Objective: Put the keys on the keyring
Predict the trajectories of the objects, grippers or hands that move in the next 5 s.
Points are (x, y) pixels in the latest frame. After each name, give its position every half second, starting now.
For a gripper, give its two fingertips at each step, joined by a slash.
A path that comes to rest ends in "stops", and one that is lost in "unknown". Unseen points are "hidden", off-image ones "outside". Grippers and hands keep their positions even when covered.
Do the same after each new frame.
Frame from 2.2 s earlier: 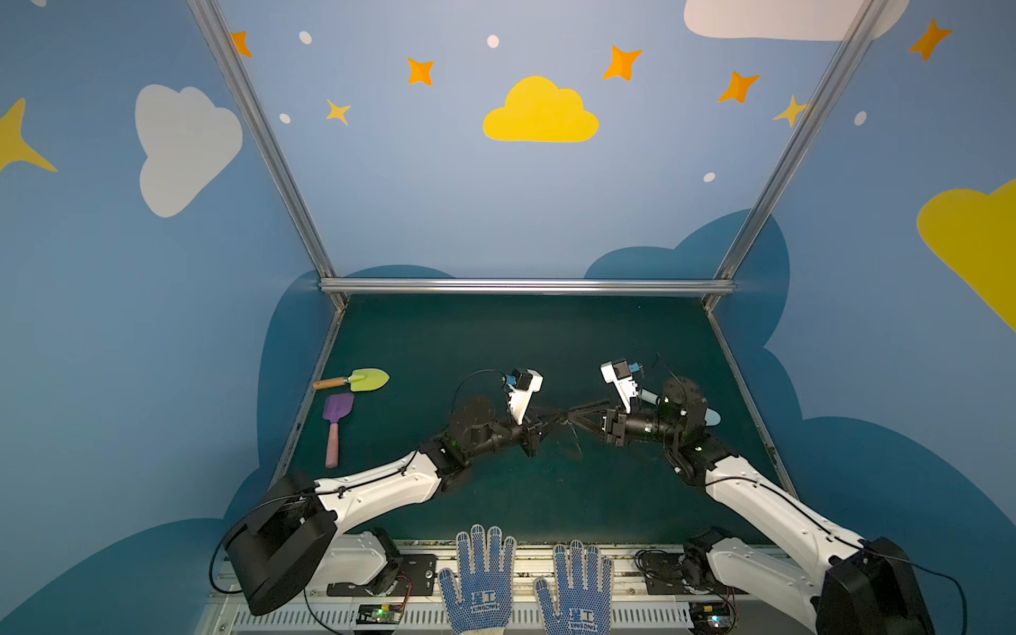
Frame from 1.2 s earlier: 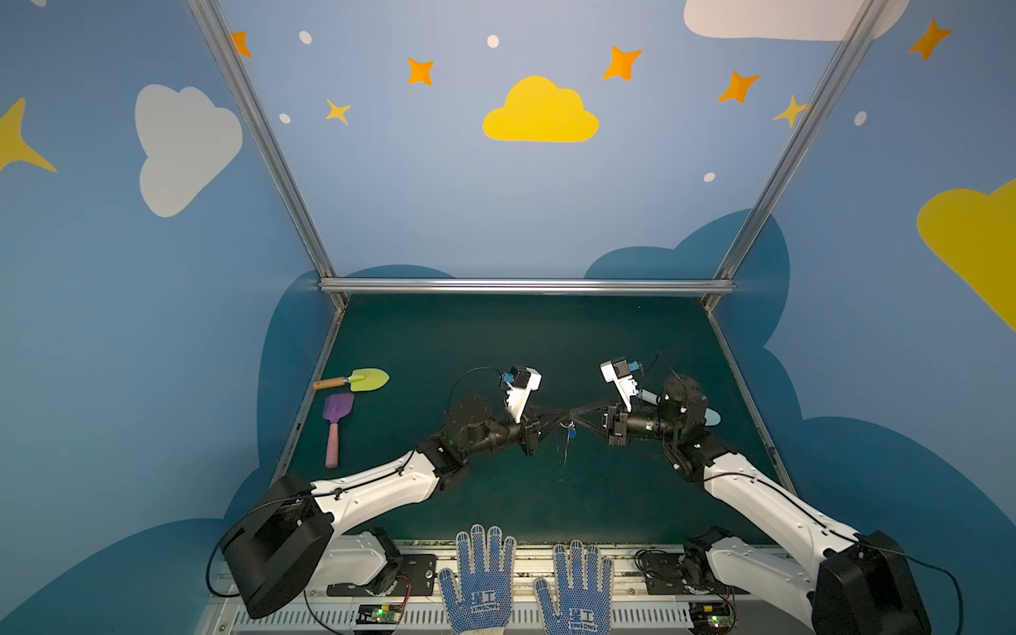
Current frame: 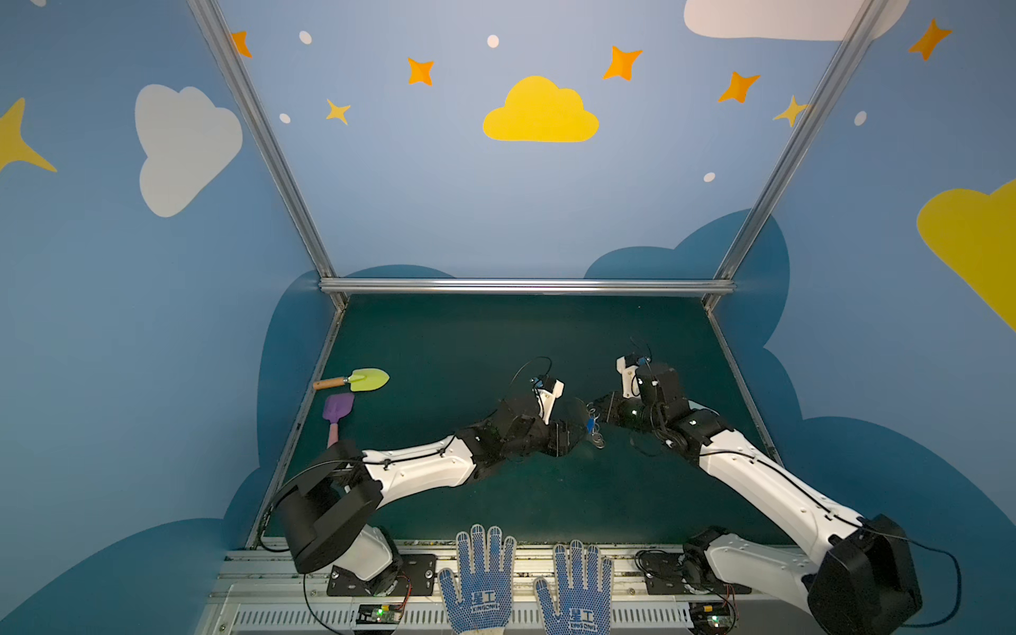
flat metal keyring holder: (592, 424) (589, 417) (584, 415) (576, 417) (571, 420) (572, 422) stops
left gripper: (578, 427)/(573, 443) (589, 412)/(585, 426) (592, 409)/(590, 418) (583, 414)/(582, 420) (576, 418)/(575, 425) stops
right gripper: (591, 403)/(591, 408) (590, 401)/(590, 406) (591, 398)/(592, 406) (597, 397)/(600, 411) (591, 401)/(597, 418) (575, 405)/(582, 423) (565, 407)/(572, 421) stops

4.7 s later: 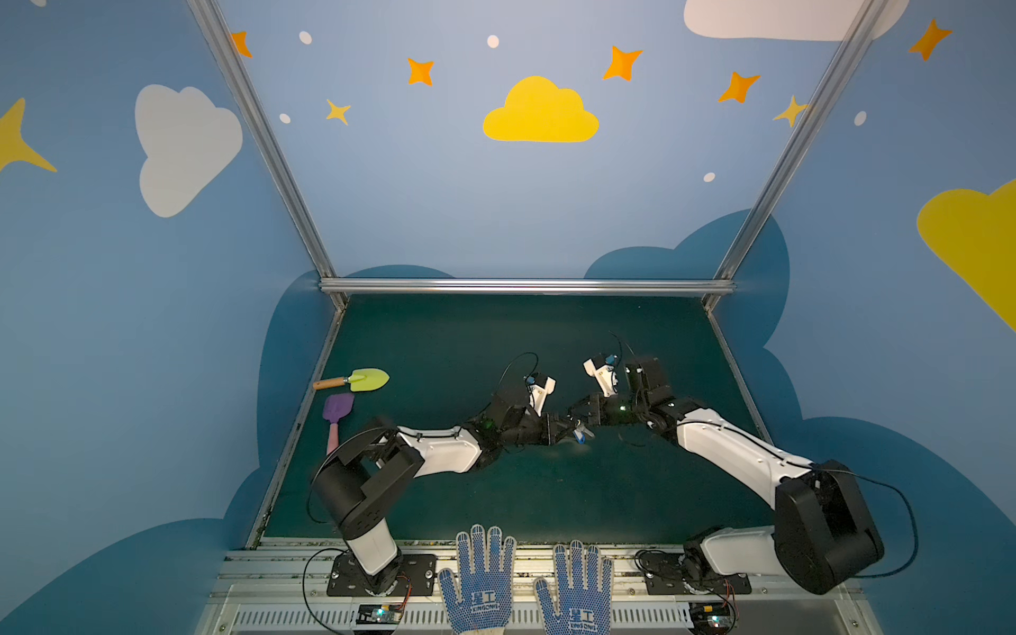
blue-headed key: (581, 433) (579, 433) (571, 437) (565, 438) (564, 438) (563, 440) (561, 441) (559, 443) (551, 444) (545, 444) (542, 441)
left gripper: (575, 424)/(575, 429) (575, 424)/(575, 429) (568, 425)/(568, 430) (562, 424)/(562, 429) (560, 424)/(560, 429) (560, 425)/(560, 430) (559, 426)/(559, 432) (557, 428)/(557, 435) (551, 430)/(549, 440) stops

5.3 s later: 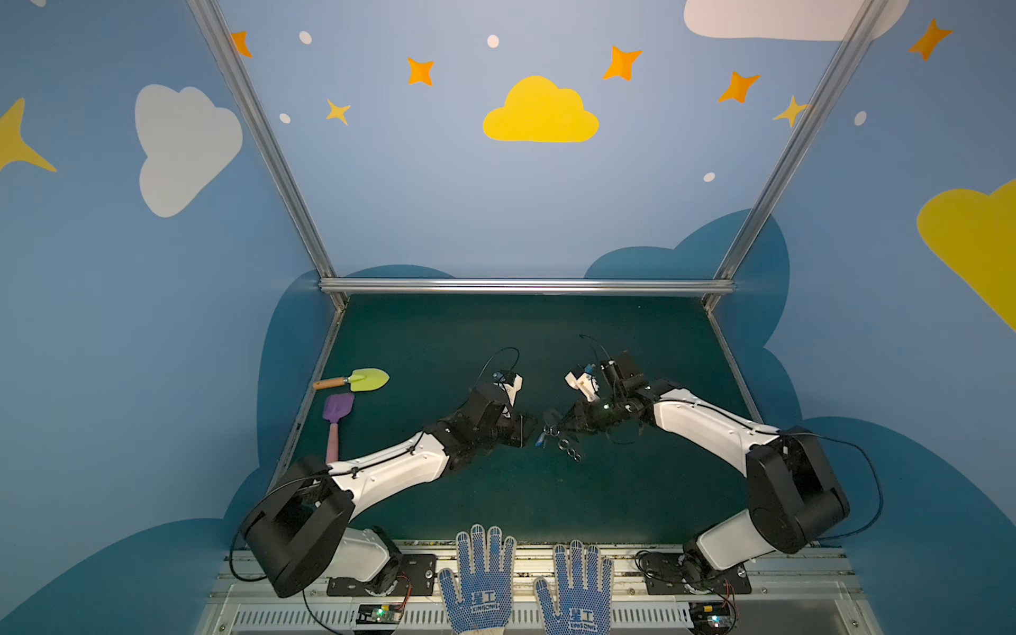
flat metal keyring holder: (562, 433) (560, 433) (559, 432) (558, 434) (558, 432) (562, 420) (560, 415) (546, 404) (531, 402) (548, 408) (552, 410)
blue-headed key: (541, 437) (541, 433) (541, 430) (538, 431) (538, 435) (542, 427) (538, 418) (528, 409) (504, 409) (519, 407) (524, 407)
left gripper: (541, 424)/(538, 437) (533, 415)/(529, 429) (529, 410)/(526, 423) (545, 415)/(540, 426) (545, 410)/(541, 419) (541, 398)/(541, 405) (536, 391)/(534, 401) (505, 393)/(502, 407) (484, 398)/(482, 414) (486, 398)/(484, 414) (466, 385)/(464, 405)
right gripper: (556, 421)/(559, 427) (554, 419)/(557, 424) (552, 418)/(555, 422) (551, 417)/(554, 422) (564, 415)/(565, 420) (577, 411)/(579, 415) (576, 400)/(578, 405) (561, 388)/(563, 392) (544, 386)/(546, 392) (563, 389)/(569, 398) (601, 385)/(602, 399)

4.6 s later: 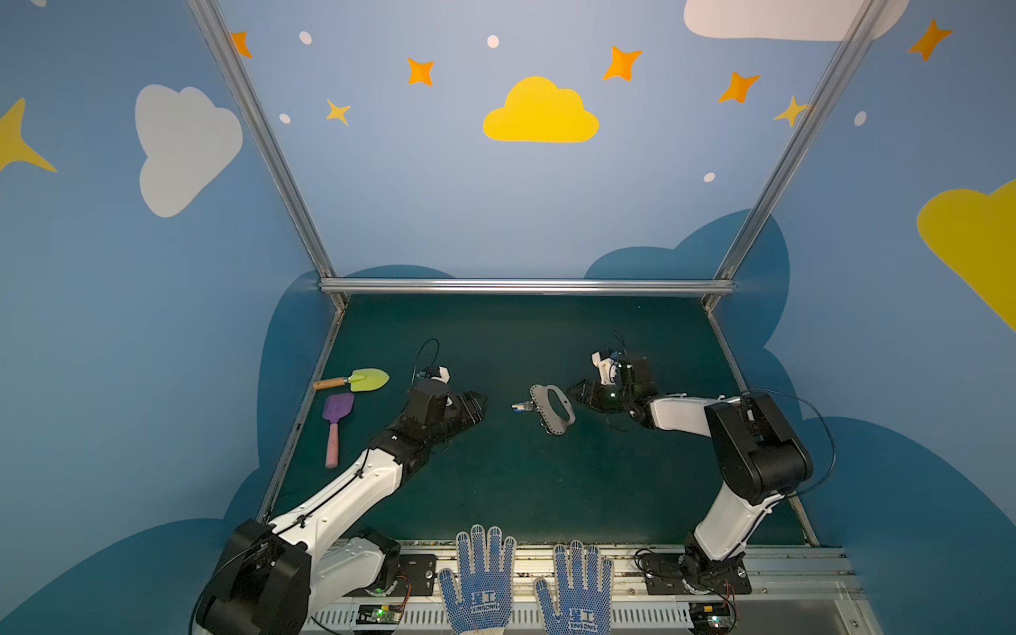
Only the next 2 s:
left gripper: (487, 398)/(484, 414) (461, 382)/(460, 403) (437, 374)/(437, 398) (424, 395)/(425, 412) (426, 392)/(427, 410)
right gripper: (568, 389)/(575, 398) (609, 384)/(609, 399) (641, 384)/(638, 404) (638, 401)/(641, 417) (638, 397)/(641, 413)

